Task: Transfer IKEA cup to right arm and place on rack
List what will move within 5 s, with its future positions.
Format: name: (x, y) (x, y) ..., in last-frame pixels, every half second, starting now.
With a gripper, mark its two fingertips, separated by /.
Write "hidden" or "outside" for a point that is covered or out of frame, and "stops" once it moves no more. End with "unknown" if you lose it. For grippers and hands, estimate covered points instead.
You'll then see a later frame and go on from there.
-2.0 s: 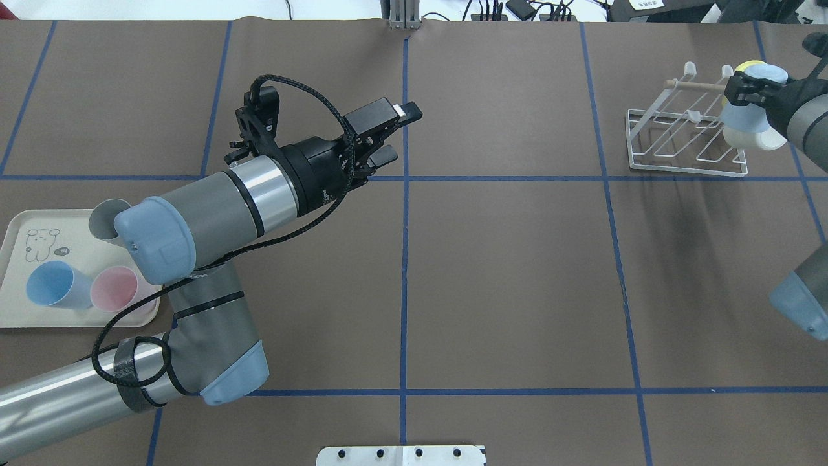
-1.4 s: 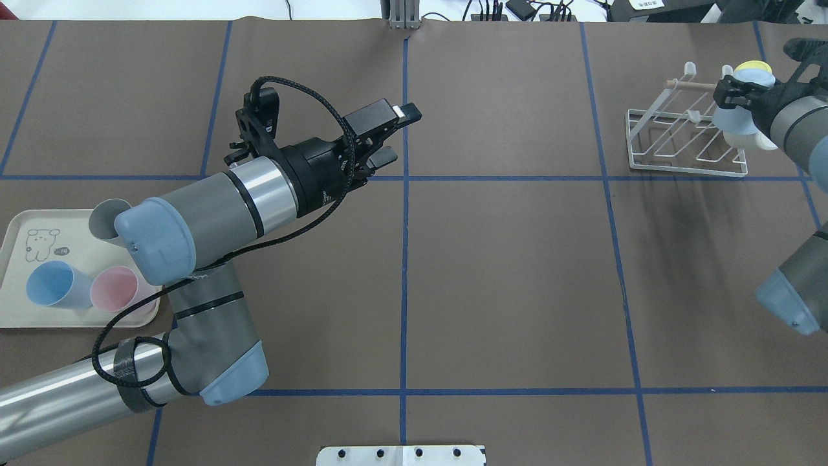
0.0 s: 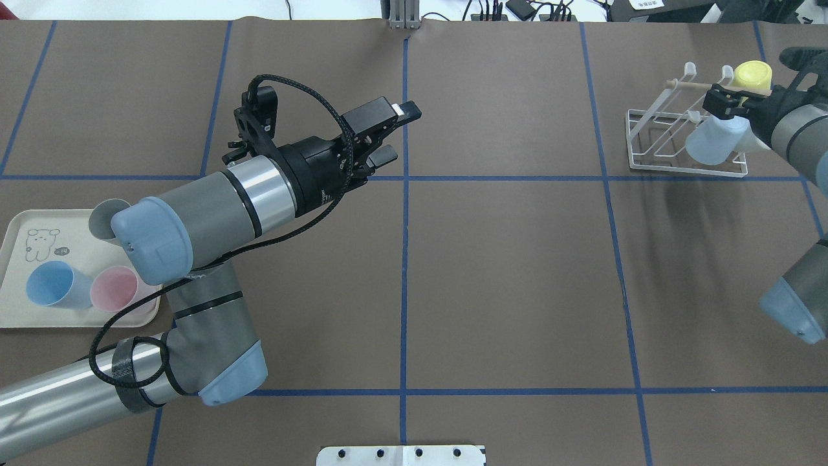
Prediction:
grey cup: (122, 225) (122, 225) (122, 225) (122, 225) (122, 225) (122, 225) (122, 225) (122, 225) (121, 225) (119, 226) (146, 167)
robot's left gripper: (394, 149)/(416, 110) (348, 149)/(378, 113) (242, 172)/(289, 161) (147, 181)/(196, 189) (84, 172)/(129, 188) (75, 184)/(116, 202) (71, 191)/(113, 208) (83, 204)/(122, 222) (91, 211)/(119, 224) (99, 219)/(100, 219) (51, 170)/(53, 170)
robot's right gripper: (714, 89)/(770, 90) (715, 67)/(774, 70) (669, 64)/(721, 78) (590, 56)/(633, 84) (531, 62)/(567, 96) (512, 68)/(547, 102) stops

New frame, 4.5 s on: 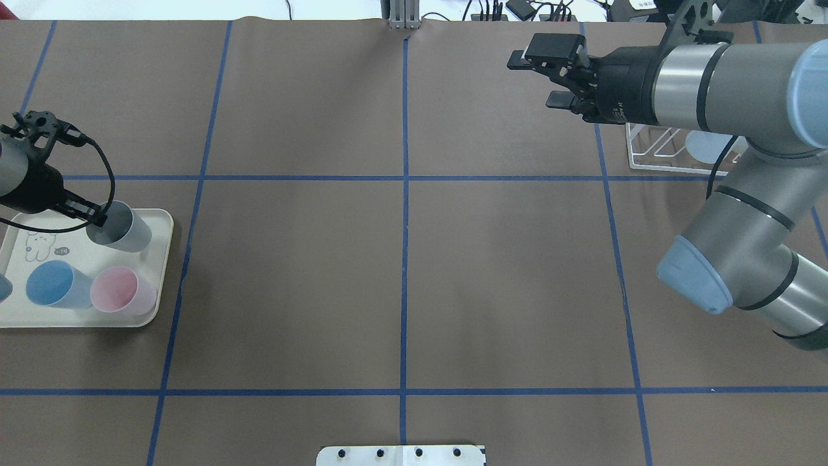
grey cup: (119, 227) (145, 168) (172, 109) (236, 88) (290, 72) (325, 42) (364, 36) (392, 45) (409, 57) (421, 63) (427, 67)
robot's left gripper: (100, 219)/(101, 219) (51, 171)/(52, 171) (126, 107)/(127, 106) (225, 102)/(226, 101) (285, 99)/(285, 97) (315, 69)/(314, 67) (375, 72)/(374, 70) (395, 78)/(394, 76) (409, 93)/(408, 91) (421, 98)/(420, 96) (427, 100)/(426, 98)
robot's right gripper: (512, 63)/(547, 99) (513, 63)/(548, 99) (510, 63)/(545, 99) (497, 51)/(531, 92) (452, 29)/(482, 81) (434, 17)/(451, 76) (431, 21)/(444, 80) (430, 23)/(441, 83) stops

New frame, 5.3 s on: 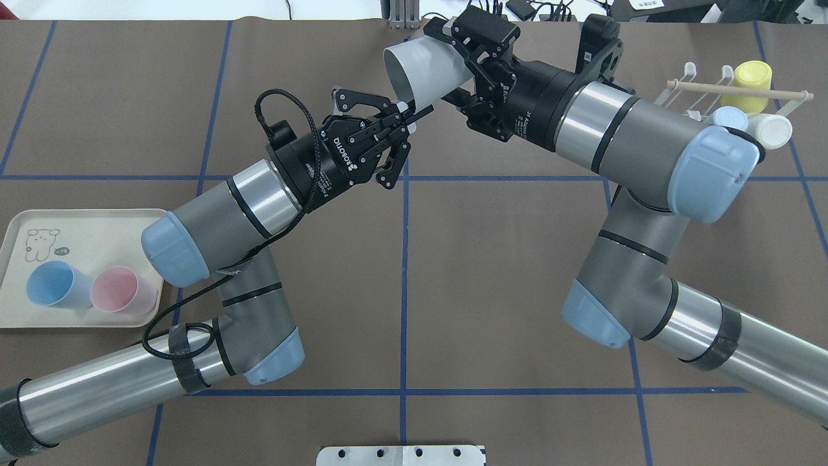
grey cup: (428, 69) (431, 70) (432, 73) (467, 37) (548, 5) (635, 3) (699, 8) (725, 24) (741, 33) (741, 42) (734, 52)
robot's left gripper: (430, 102)/(429, 101) (434, 103)/(433, 99) (439, 129)/(415, 74) (433, 135)/(405, 69) (430, 136)/(414, 76) (426, 136)/(430, 84) (423, 129)/(433, 79) (417, 132)/(427, 83) (415, 134)/(425, 85) (413, 136)/(423, 88) (409, 138)/(418, 91)
robot's right gripper: (429, 28)/(440, 87) (429, 30)/(439, 83) (429, 33)/(439, 75) outside/(474, 32) outside outside outside outside (727, 18)/(764, 14) (724, 29)/(761, 26) (715, 40)/(751, 35)

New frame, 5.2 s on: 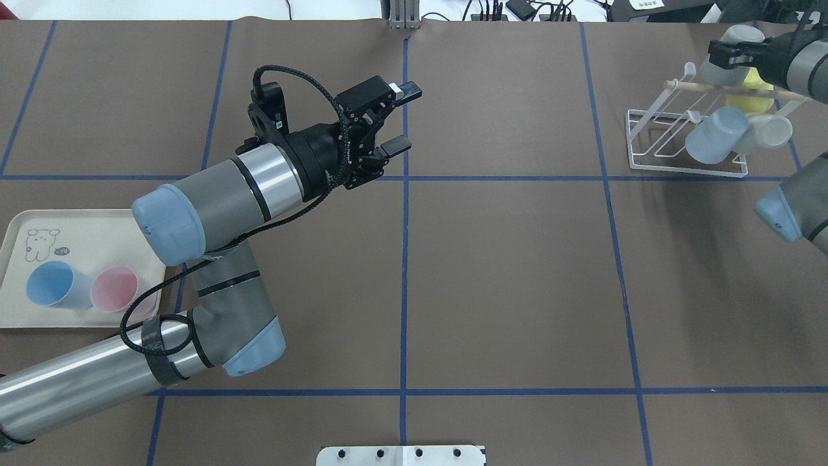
grey cup: (731, 56) (726, 62) (733, 66) (738, 68) (729, 76) (714, 85) stops
robot's left gripper: (409, 138)/(418, 91) (409, 139)/(418, 92) (410, 141)/(420, 93) (411, 142)/(421, 94) (411, 142)/(421, 95) (411, 139)/(421, 92) (376, 125)/(387, 76) (265, 133)/(287, 100) (135, 160)/(166, 149) (39, 203)/(76, 207) outside/(38, 236)
robot's right gripper: (711, 46)/(746, 41) (705, 53)/(740, 49) (710, 59)/(745, 54) (716, 61)/(752, 55) (718, 61)/(764, 53) (723, 54)/(774, 44) (736, 35)/(787, 25) (727, 25)/(777, 19) (670, 30)/(711, 42) (617, 42)/(653, 64) (590, 57)/(623, 83)

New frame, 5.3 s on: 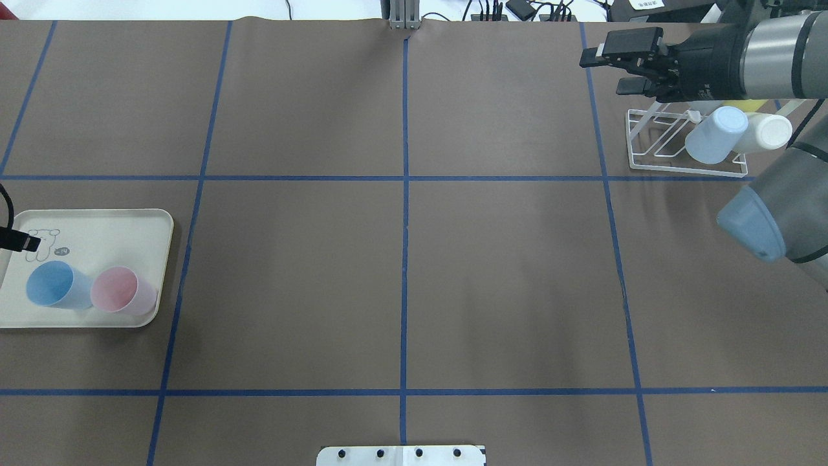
bright blue cup: (60, 285) (60, 285) (60, 285) (60, 285) (60, 285) (58, 284) (54, 283) (26, 245) (55, 152) (120, 77) (215, 32)
robot's left gripper: outside/(36, 244) outside/(44, 243) (2, 240)/(48, 254) (10, 258)/(54, 273) (12, 267)/(54, 282) (28, 276)/(54, 285) (44, 281)/(45, 282) (4, 244)/(5, 244) (28, 144)/(29, 144) (94, 82)/(95, 81) (207, 56)/(207, 55)
robot's right gripper: (582, 61)/(615, 86) (576, 63)/(610, 88) (575, 63)/(609, 89) (575, 63)/(609, 88) (575, 63)/(609, 88) (576, 62)/(609, 87) (576, 62)/(609, 87) (576, 61)/(609, 87) (576, 59)/(609, 87) (568, 44)/(599, 78) (520, 10)/(547, 58)

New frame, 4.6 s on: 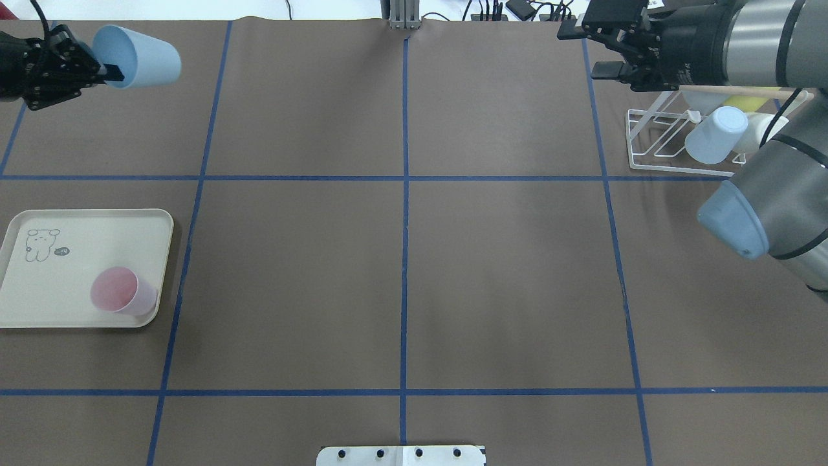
bright blue cup: (137, 57) (235, 26) (289, 11) (368, 19) (409, 30) (424, 41) (433, 52) (441, 60) (446, 60) (461, 45) (489, 5)
robot's left gripper: (122, 75)/(123, 74) (230, 52)/(230, 50) (289, 42)/(289, 40) (373, 56)/(372, 54) (413, 67)/(413, 66) (433, 82)/(432, 80) (440, 90)/(439, 88) (443, 93)/(442, 92) (452, 89)/(445, 70) (447, 117)/(419, 41) (443, 111)/(414, 34)
robot's right gripper: (559, 33)/(590, 70) (506, 7)/(530, 58) (484, 4)/(497, 64) (462, 4)/(473, 68) (456, 5)/(466, 70) (452, 11)/(462, 75) (446, 19)/(458, 82) (443, 18)/(455, 80) (442, 21)/(451, 70) outside/(465, 46) outside

